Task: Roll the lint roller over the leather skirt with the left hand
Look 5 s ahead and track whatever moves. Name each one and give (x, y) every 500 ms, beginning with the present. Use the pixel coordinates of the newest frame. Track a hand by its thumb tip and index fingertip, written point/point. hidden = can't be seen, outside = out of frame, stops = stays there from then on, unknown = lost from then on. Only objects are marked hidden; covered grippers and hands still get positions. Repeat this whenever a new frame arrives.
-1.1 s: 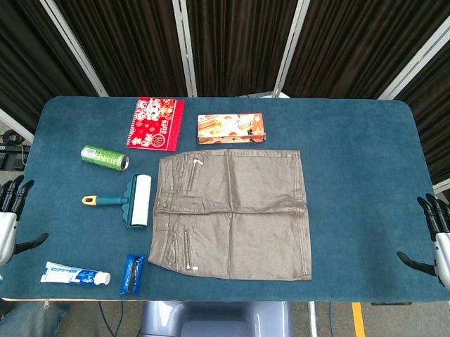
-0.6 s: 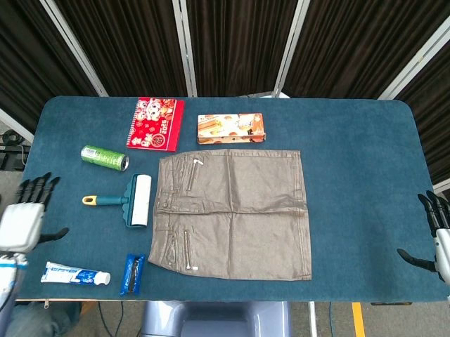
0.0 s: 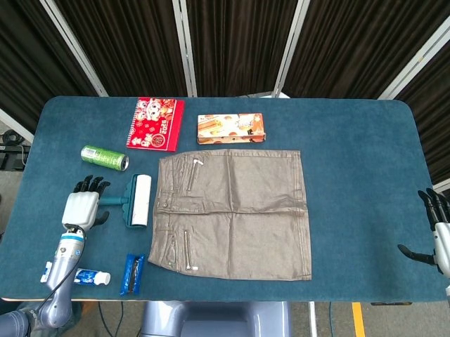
teal lint roller with white roll: (127, 201) (127, 201) (131, 200) (134, 195) (155, 185) (203, 184) (215, 188) (183, 182) (169, 177) (198, 185) (218, 192)
left robot hand: (108, 213)/(110, 183) (110, 210)/(112, 184) (119, 206)/(123, 185) (121, 202)/(123, 189) (141, 190)/(147, 176) (193, 185)/(201, 171) (209, 190)/(216, 176) (179, 184)/(185, 171) (165, 180)/(172, 167) (194, 187)/(201, 174) (215, 194)/(223, 181)
right robot hand: (398, 246)/(418, 191) (399, 246)/(419, 192) (400, 245)/(421, 191) (401, 244)/(422, 190) (405, 243)/(429, 189) (412, 241)/(439, 188) (415, 241)/(443, 189) (415, 241)/(443, 188) (414, 240)/(442, 187) (419, 240)/(447, 188) (424, 240)/(449, 189)

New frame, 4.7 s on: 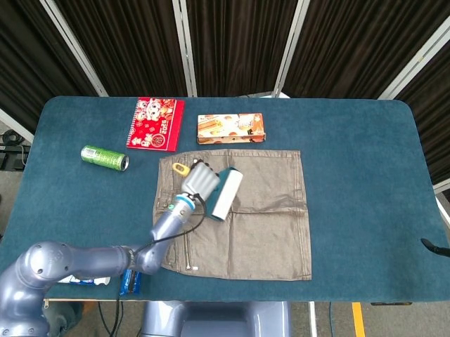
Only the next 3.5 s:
teal lint roller with white roll: (213, 189) (221, 194) (184, 181) (163, 180) (142, 187) (126, 194) (127, 200) (127, 200)
left robot hand: (210, 191)/(217, 178) (219, 196)/(226, 183) (182, 183)/(189, 171) (160, 182)/(166, 170) (133, 191)/(140, 178) (112, 202)/(121, 182) (100, 213)/(108, 170) (58, 212)/(44, 160)
right robot hand: (421, 239)/(449, 188) (425, 240)/(449, 190) (423, 240)/(449, 189) (416, 241)/(444, 188) (411, 243)/(438, 189) (407, 244)/(432, 190) (405, 245)/(430, 191) (404, 247)/(429, 192)

